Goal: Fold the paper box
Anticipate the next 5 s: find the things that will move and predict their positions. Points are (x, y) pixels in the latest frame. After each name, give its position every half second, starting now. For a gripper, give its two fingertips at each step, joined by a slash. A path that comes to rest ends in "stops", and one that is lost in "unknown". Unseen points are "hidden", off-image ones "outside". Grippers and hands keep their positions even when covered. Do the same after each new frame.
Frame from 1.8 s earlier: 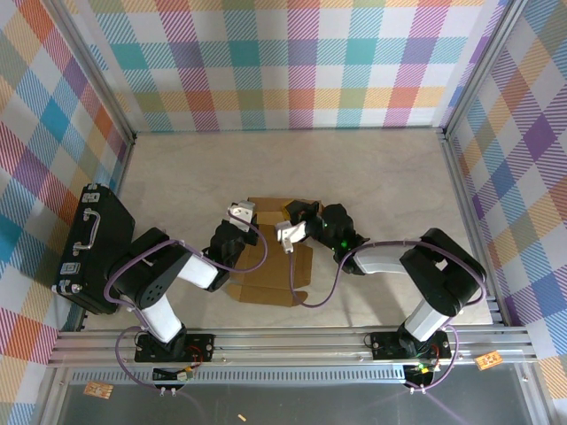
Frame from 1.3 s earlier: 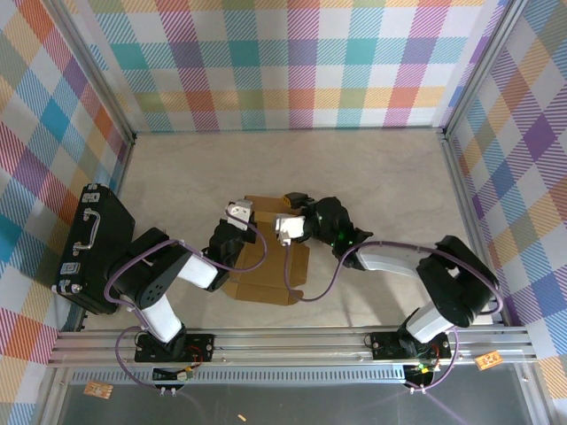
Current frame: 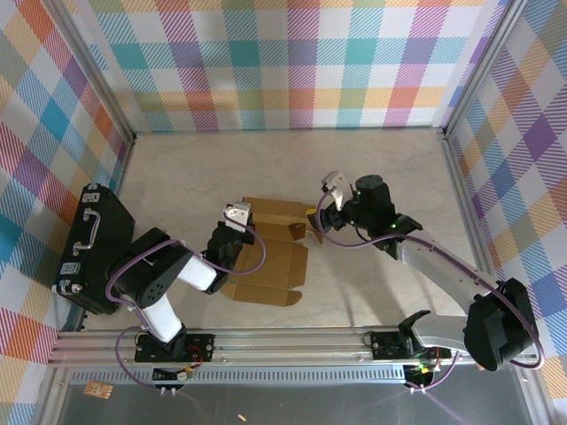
robot's right gripper: (309, 212)/(328, 194) (323, 214)/(337, 200) (319, 205)/(334, 191) (318, 203)/(333, 188) (303, 220)/(316, 204) (293, 215)/(307, 198) (341, 191)/(359, 185) (319, 218)/(329, 215) (298, 228)/(306, 221) (289, 224)/(300, 212) (286, 231)/(297, 214)

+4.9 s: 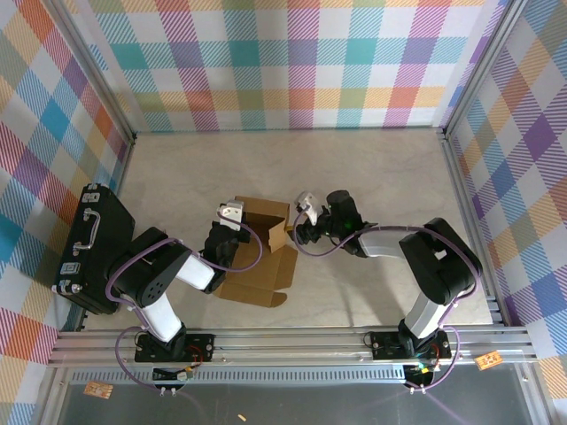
brown cardboard box: (260, 251) (262, 251) (266, 250) (270, 246) (272, 242) stops
robot's right gripper: (286, 229)/(297, 213) (285, 244)/(295, 225) (287, 227)/(297, 216) (285, 213)/(293, 207) (286, 202)/(290, 200) (284, 198)/(289, 195) (287, 194)/(289, 193) (285, 195)/(287, 194) (288, 195)/(289, 195) (281, 200)/(295, 194) (280, 224)/(301, 208)

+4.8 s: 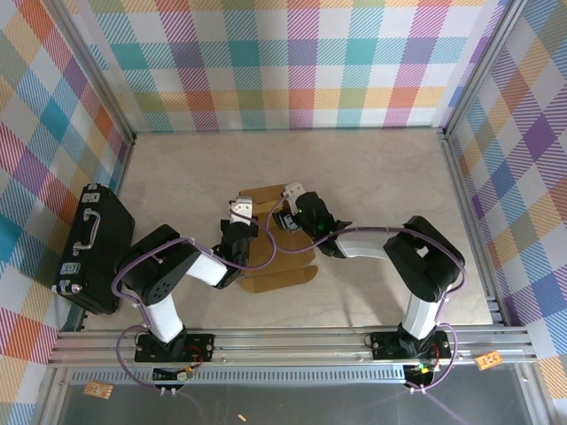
brown cardboard box: (273, 240) (273, 241) (278, 242) (284, 243) (297, 244) (296, 244) (291, 238) (288, 240) (288, 236) (287, 236) (274, 230)
robot's left gripper: (241, 204)/(243, 204) (241, 205)/(243, 205) (250, 204)/(251, 204) (258, 203)/(259, 204) (247, 206)/(267, 210) (240, 219)/(262, 224) (209, 211)/(229, 204) (225, 204)/(243, 197) (226, 202)/(245, 196) (242, 207)/(265, 209) (235, 209)/(256, 211)
robot's right gripper: (277, 210)/(296, 199) (291, 232)/(311, 216) (295, 224)/(312, 213) (303, 215)/(314, 211) (310, 210)/(313, 210) (309, 210)/(313, 209) (291, 201)/(295, 199) (279, 207)/(283, 203) (295, 210)/(311, 199) (310, 226)/(327, 218) (309, 224)/(326, 216)

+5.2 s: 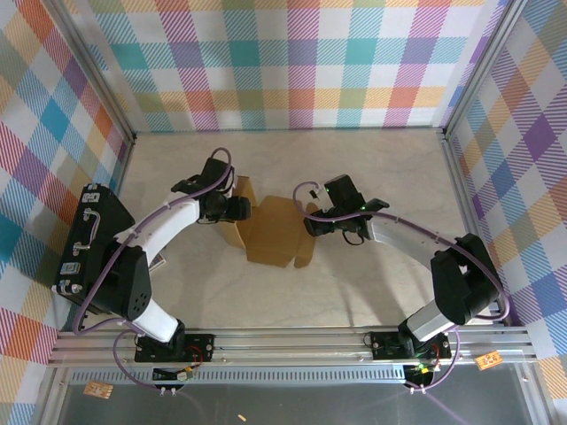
brown cardboard box: (266, 226) (265, 208) (265, 195) (268, 202) (272, 209) (282, 204) (291, 207) (290, 219) stops
robot's left gripper: (226, 213)/(244, 212) (227, 212)/(240, 205) (230, 217)/(242, 209) (232, 224)/(243, 216) (233, 228)/(243, 221) (228, 226)/(243, 216) (213, 214)/(232, 203) (211, 218)/(230, 207) (212, 210)/(229, 202) (218, 207)/(235, 208) (235, 193)/(250, 200)
robot's right gripper: (309, 224)/(326, 215) (322, 216)/(341, 211) (309, 184)/(326, 183) (294, 166)/(310, 167) (299, 170)/(316, 170) (308, 189)/(310, 189) (293, 187)/(293, 186) (285, 200)/(284, 185) (308, 186)/(322, 159) (334, 213)/(349, 200) (322, 198)/(332, 187)

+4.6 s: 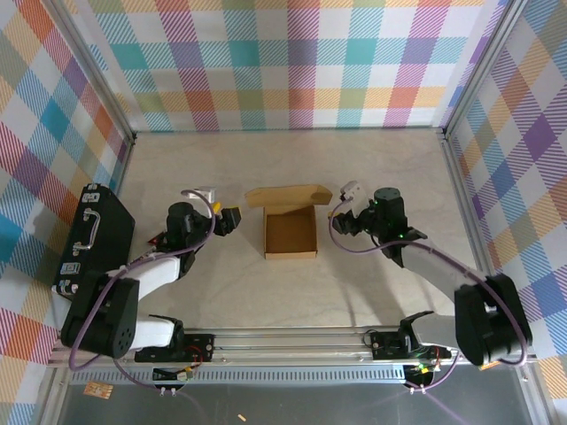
brown cardboard box: (290, 220) (290, 216) (284, 207) (280, 215) (279, 224) (279, 225) (277, 221) (276, 217) (277, 215) (281, 215) (284, 214)
robot's left gripper: (221, 204)/(238, 207) (237, 191)/(251, 198) (254, 192)/(259, 196) (234, 188)/(253, 197) (234, 192)/(251, 202) (242, 197)/(251, 204) (246, 200)/(247, 200) (247, 199)/(247, 199) (251, 201)/(251, 201) (256, 203)/(257, 203) (258, 202)/(259, 202)
robot's right gripper: (331, 213)/(346, 200) (321, 196)/(328, 187) (321, 193)/(321, 193) (316, 199)/(316, 199) (315, 207)/(315, 207) (315, 210)/(315, 210) (311, 202)/(311, 202) (304, 192)/(304, 192) (303, 195)/(303, 195) (305, 198)/(305, 198) (306, 199)/(306, 199)

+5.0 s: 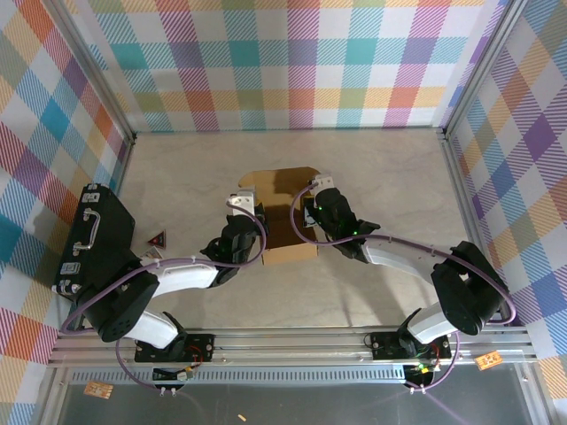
brown cardboard box: (284, 214) (280, 215) (276, 217) (276, 220) (276, 220) (278, 220) (281, 221) (284, 221) (288, 228) (290, 230) (294, 229)
robot's left gripper: (258, 202)/(259, 202) (256, 200)/(259, 200) (253, 198)/(257, 199) (252, 203)/(255, 203) (252, 205)/(255, 205) (251, 209)/(254, 209) (254, 211)/(256, 211) (262, 214)/(264, 214) (268, 215)/(270, 215) (271, 214)/(273, 214) (275, 215)/(276, 215)
robot's right gripper: (306, 199)/(306, 199) (304, 203)/(305, 203) (302, 203)/(302, 203) (300, 203)/(300, 203) (299, 204)/(299, 204) (297, 208)/(298, 208) (292, 215)/(300, 211) (293, 221)/(311, 211) (300, 222)/(320, 211) (313, 224)/(335, 212) (320, 227)/(343, 215)

